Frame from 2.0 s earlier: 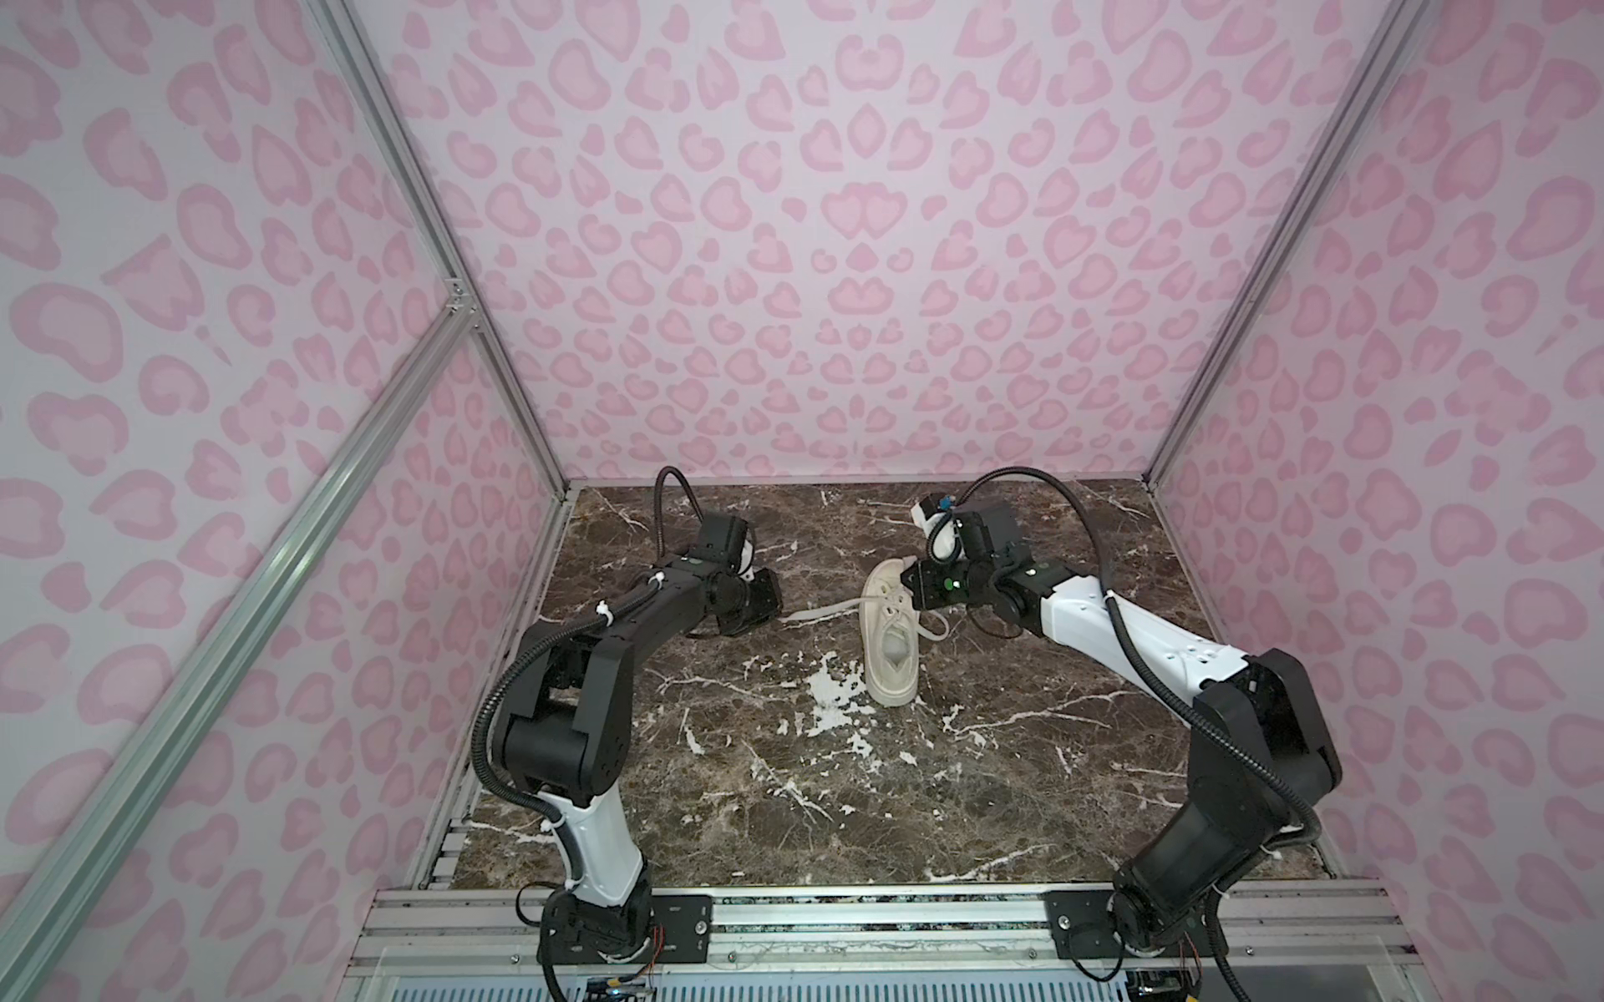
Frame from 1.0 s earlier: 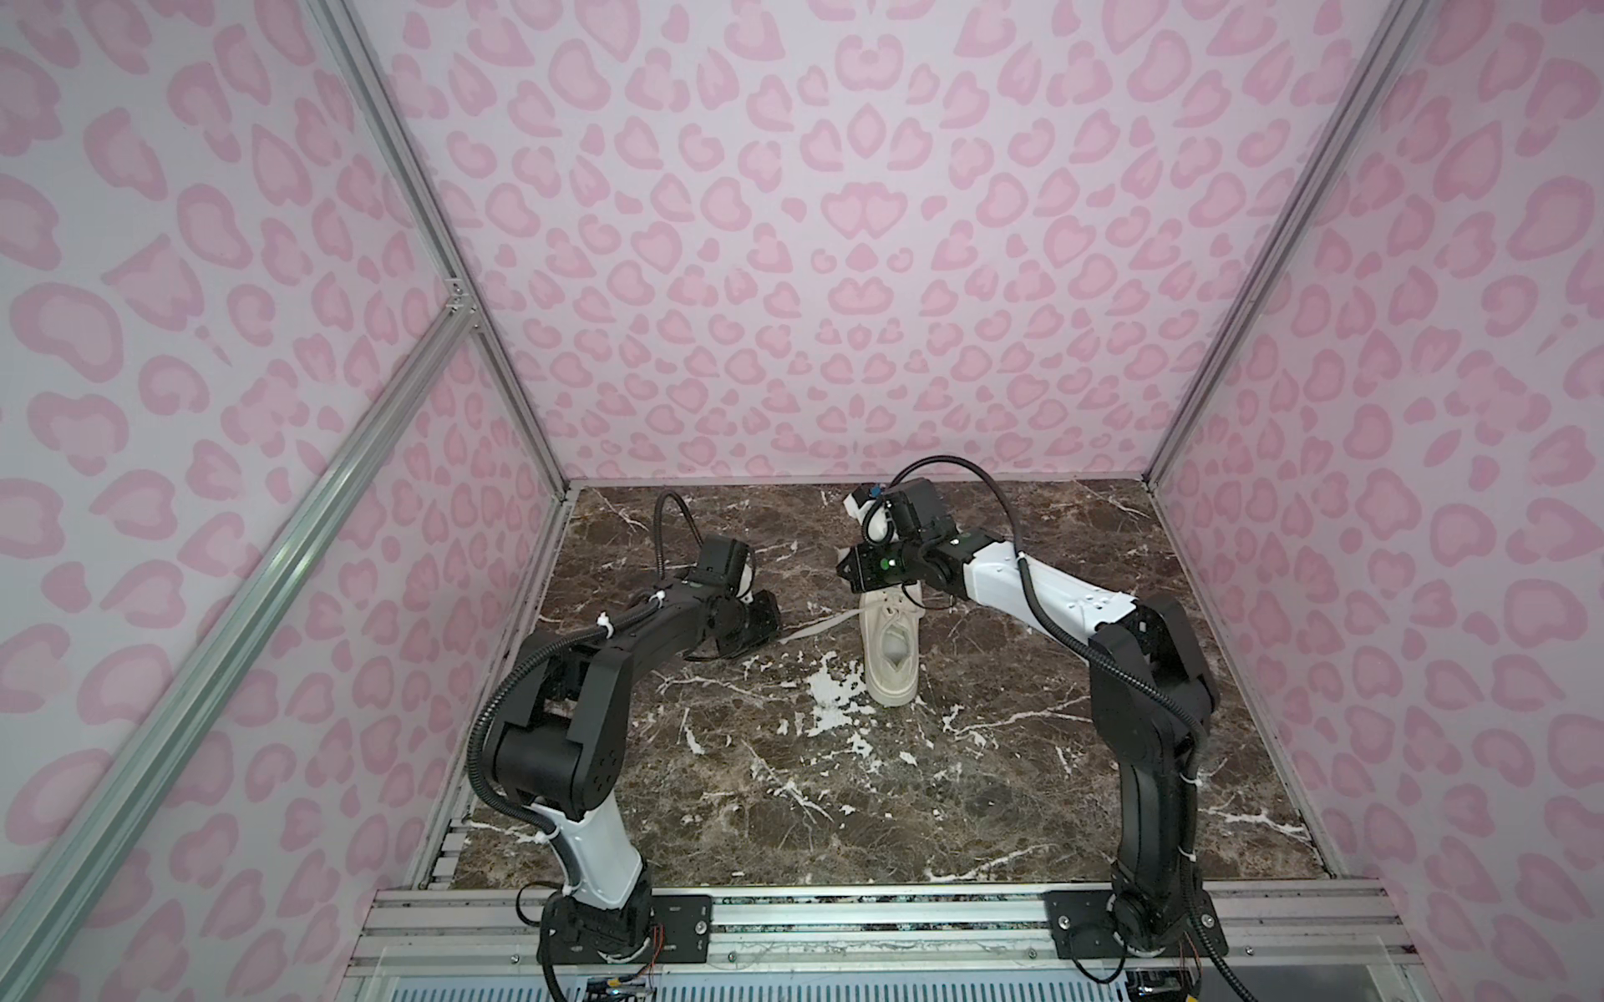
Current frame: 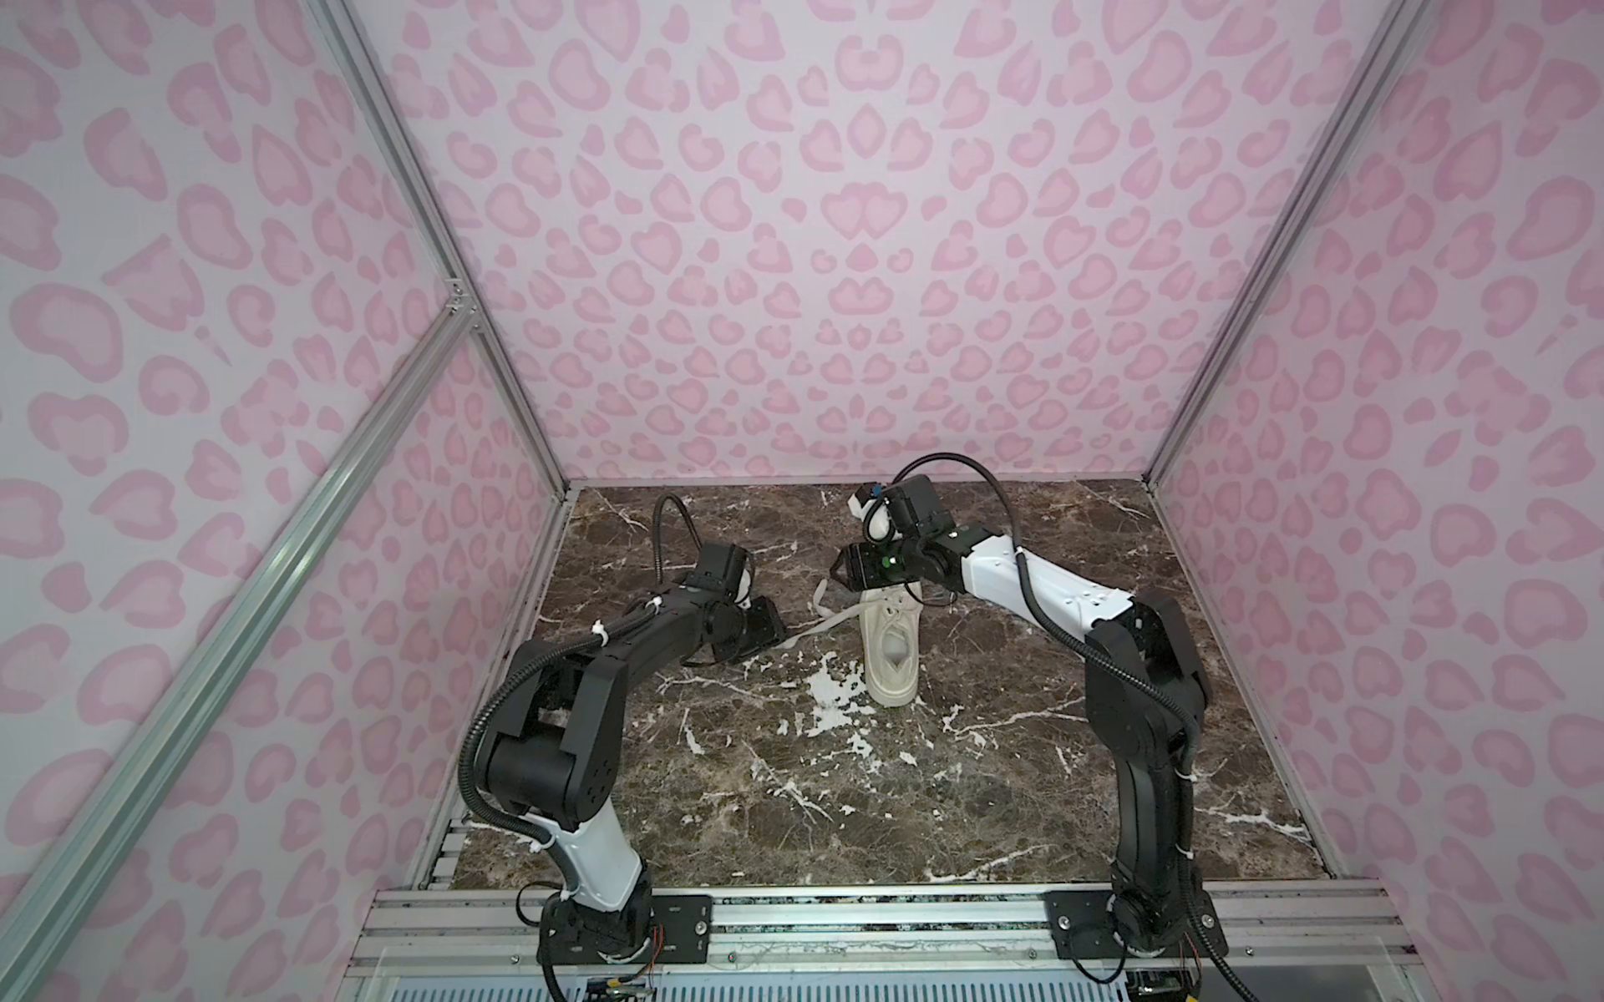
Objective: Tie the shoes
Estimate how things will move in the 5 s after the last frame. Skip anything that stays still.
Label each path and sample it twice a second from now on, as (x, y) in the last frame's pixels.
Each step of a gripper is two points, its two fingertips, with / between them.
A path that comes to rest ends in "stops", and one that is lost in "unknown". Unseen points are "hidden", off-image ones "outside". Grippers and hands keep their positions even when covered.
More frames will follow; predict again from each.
robot's left gripper: (762, 646)/(787, 635) (727, 661)/(763, 653) (756, 641)/(785, 645) (823, 625)/(844, 632) (835, 629)/(846, 632) (843, 626)/(843, 626) (875, 587)/(875, 587) (893, 581)/(893, 581) (903, 569)/(903, 569) stops
robot's right gripper: (833, 573)/(861, 567) (894, 574)/(923, 571) (912, 571)/(942, 569) (942, 568)/(973, 568) (949, 572)/(980, 573) (950, 575)/(980, 575) (955, 583)/(985, 584) (956, 584)/(985, 586) (946, 588)/(973, 591) (938, 590)/(964, 594) (927, 584)/(953, 590)

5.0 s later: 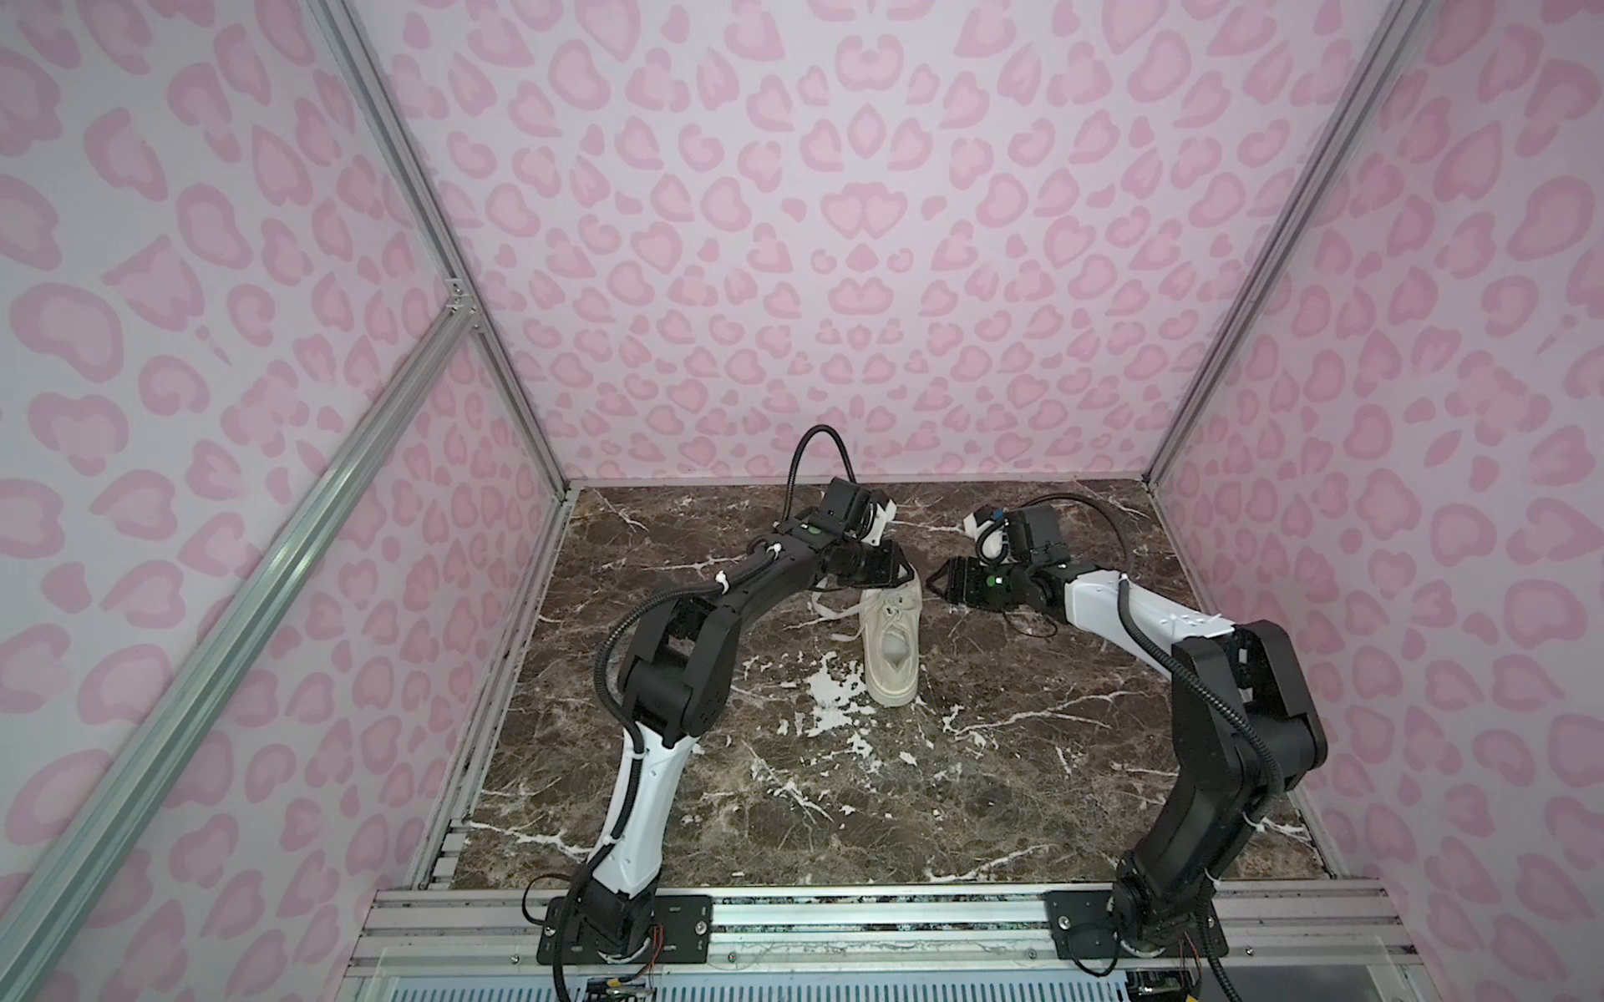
robot's left gripper: (898, 576)/(914, 576) (873, 561)/(892, 559) (836, 583)/(852, 586) (839, 595)/(851, 604) (860, 596)/(868, 603) (868, 605)/(872, 608) stops
robot's right gripper: (927, 584)/(953, 590) (926, 581)/(952, 587) (930, 579)/(957, 584) (935, 583)/(961, 589) (939, 582)/(966, 588) (942, 584)/(968, 590) (934, 590)/(955, 597) (897, 577)/(900, 580) (887, 581)/(891, 583) (894, 592)/(897, 594) (894, 592)/(897, 594)

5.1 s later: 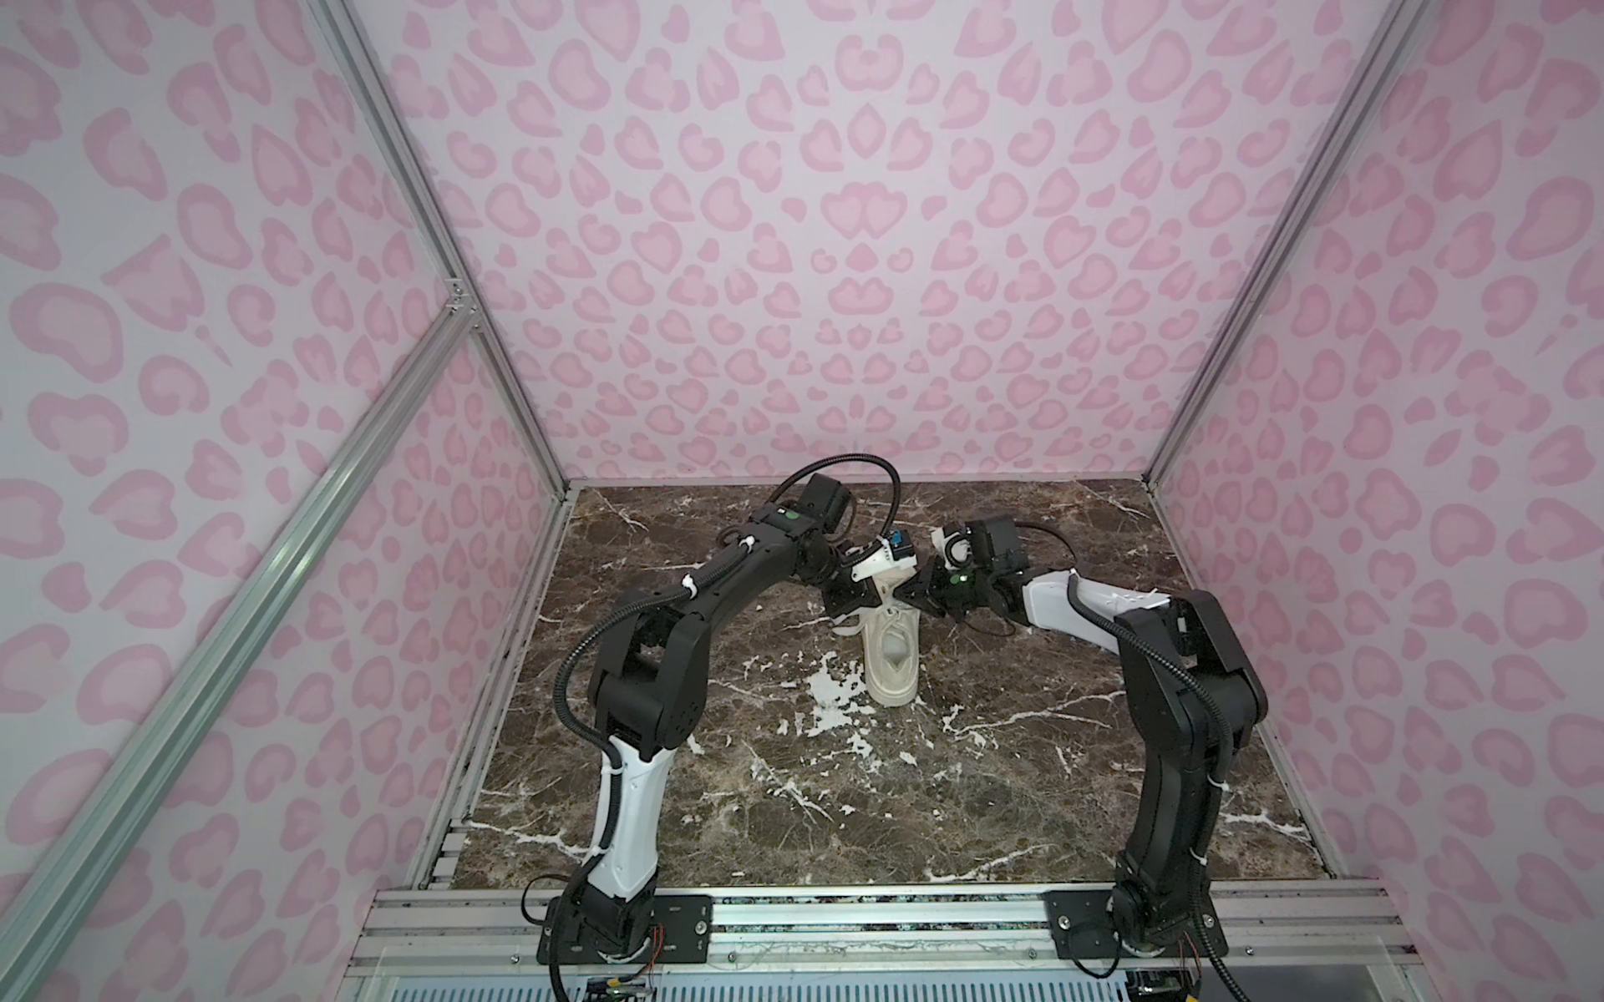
robot's right gripper: (895, 593)/(897, 595) (897, 593)/(899, 595) (899, 592)/(901, 594) (919, 596)/(921, 598) (923, 614)/(924, 616) (912, 612)/(913, 614) (906, 604)/(907, 606) stops

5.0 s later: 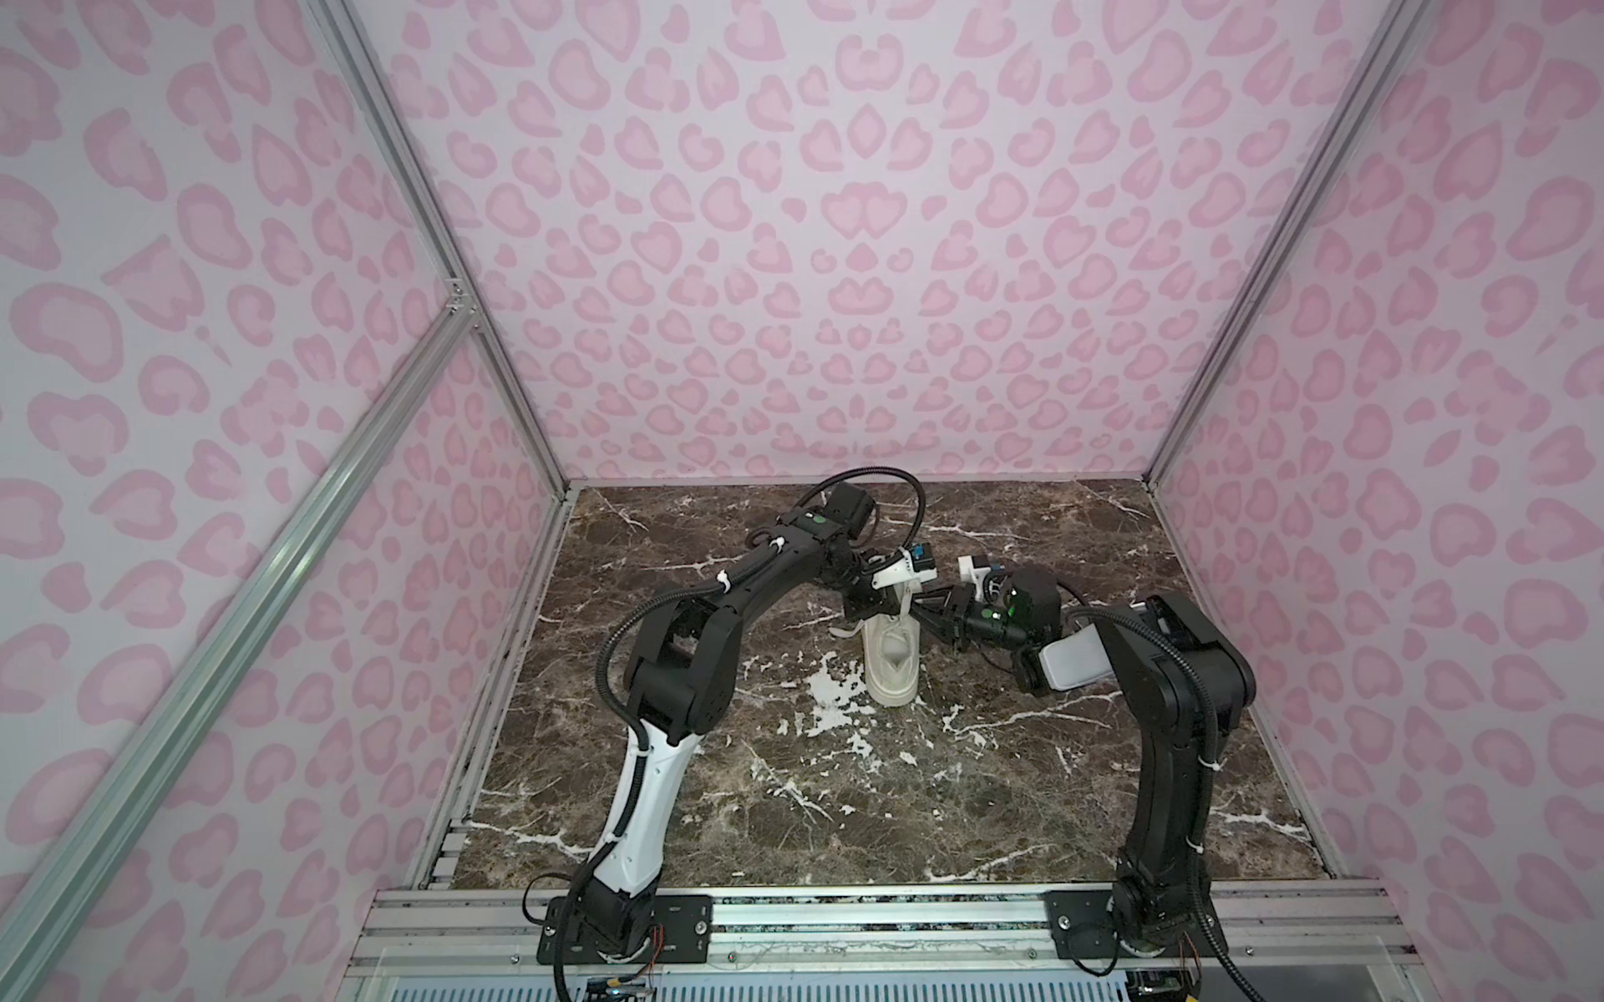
robot's left gripper: (900, 613)/(900, 613) (905, 611)/(905, 611) (905, 614)/(905, 614) (903, 614)/(903, 614) (896, 611)/(898, 619) (883, 598)/(886, 613) (886, 573)/(892, 594) (902, 584)/(903, 586) (897, 580)/(897, 580) (890, 574)/(890, 574) (884, 572)/(884, 572)

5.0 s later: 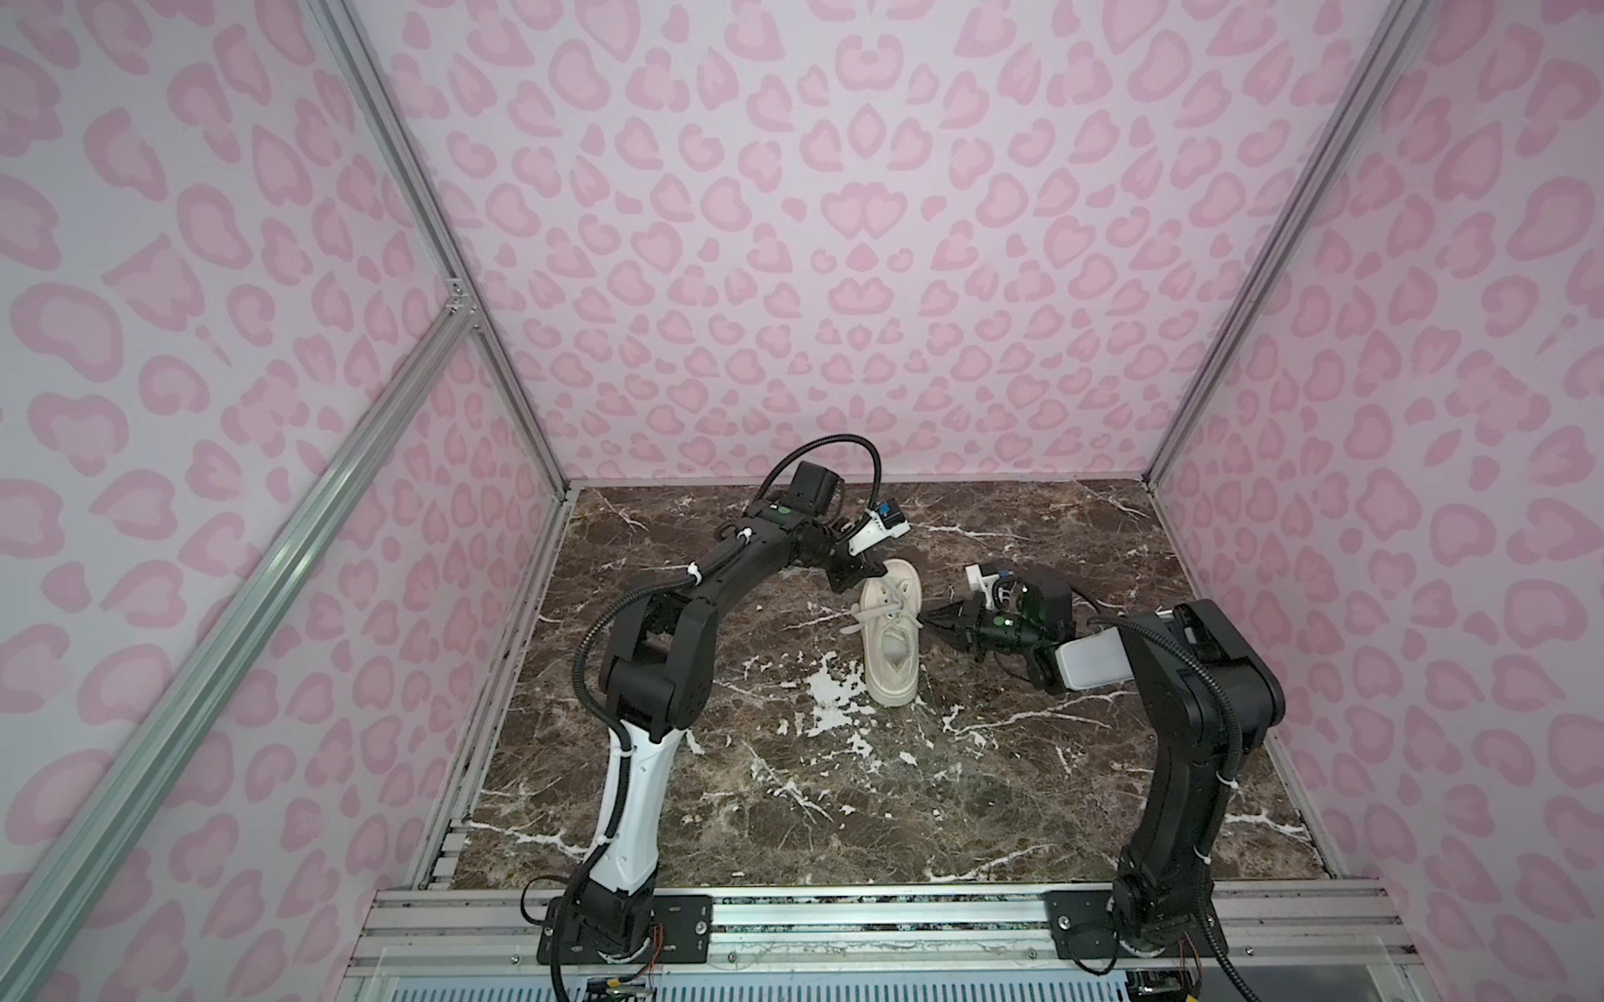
cream white sneaker: (890, 631) (890, 631) (890, 631) (890, 630) (891, 625) (895, 622) (893, 633) (890, 638) (885, 636) (851, 622) (845, 619)
white shoelace: (890, 604) (892, 604) (895, 606) (895, 605) (895, 598) (898, 597) (898, 604) (891, 607) (880, 604) (844, 591) (835, 589)
robot's left gripper: (885, 572)/(885, 572) (875, 571)/(875, 571) (864, 565)/(864, 565) (854, 568)/(854, 568) (848, 560)/(848, 560) (849, 555)/(849, 555) (846, 569)/(846, 569) (838, 580)/(838, 580) (830, 575)/(830, 575) (828, 565)/(834, 571) (781, 542)/(806, 551)
robot's right gripper: (919, 618)/(919, 618) (926, 627)/(926, 627) (935, 635)/(935, 635) (945, 640)/(945, 640) (954, 631)/(954, 631) (964, 623)/(964, 623) (966, 623)/(966, 623) (965, 636)/(965, 636) (968, 637)/(968, 637) (967, 634)/(969, 637) (942, 616)/(953, 626)

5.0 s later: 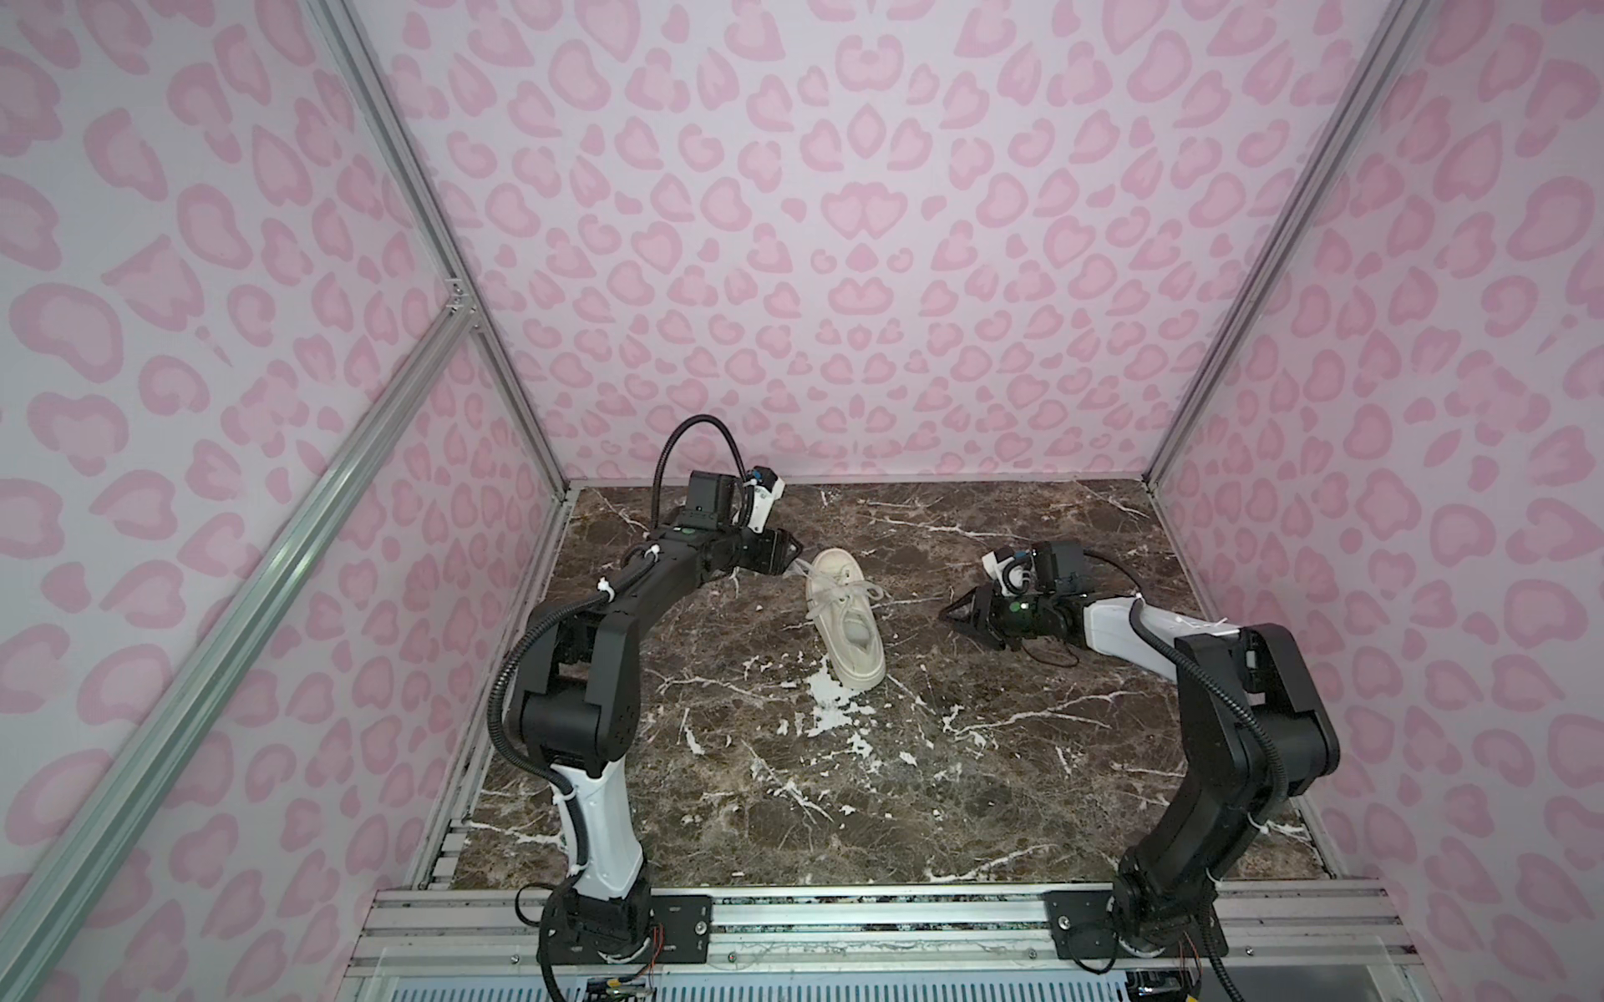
white shoelace: (835, 589) (837, 594) (855, 596) (860, 600) (866, 605) stops
robot's left gripper: (778, 542)/(803, 550) (788, 571)/(823, 554) (827, 577)/(860, 561) (823, 566)/(860, 555) (802, 619)/(825, 625) (814, 618)/(833, 619) (828, 614)/(840, 612) stops
robot's right gripper: (940, 615)/(951, 625) (931, 614)/(941, 623) (938, 621)/(949, 630) (947, 613)/(960, 619) (930, 597)/(943, 596) (921, 587)/(934, 587) (907, 587)/(920, 586) (891, 584)/(904, 583) (873, 585)/(889, 582) (859, 593)/(877, 586) (857, 594)/(875, 586)

